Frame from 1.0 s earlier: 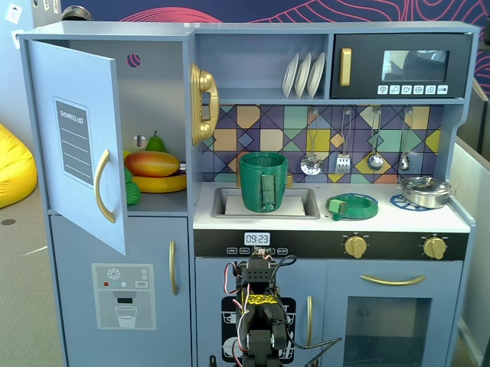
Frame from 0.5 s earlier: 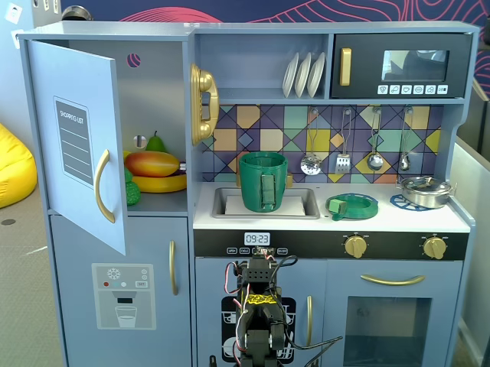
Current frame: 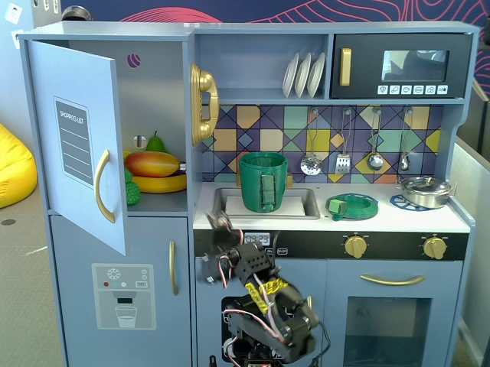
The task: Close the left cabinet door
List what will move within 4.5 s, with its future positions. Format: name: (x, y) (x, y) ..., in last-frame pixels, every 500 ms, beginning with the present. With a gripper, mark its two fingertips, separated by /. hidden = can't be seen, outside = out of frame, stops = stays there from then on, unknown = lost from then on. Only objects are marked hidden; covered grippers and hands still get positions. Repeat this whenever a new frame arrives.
blue cabinet door with shopping list: (79, 140) (79, 140) (79, 140) (79, 140) (83, 138) (105, 129) (111, 126) stops
gripper: (216, 286)/(216, 286) (152, 217)/(151, 218) (123, 203)/(122, 204) (85, 205)/(85, 206) (74, 201)/(74, 202) (129, 177)/(129, 177) (160, 161)/(160, 161) (197, 201)/(196, 201) (265, 296)/(265, 297) (271, 335)/(270, 335)

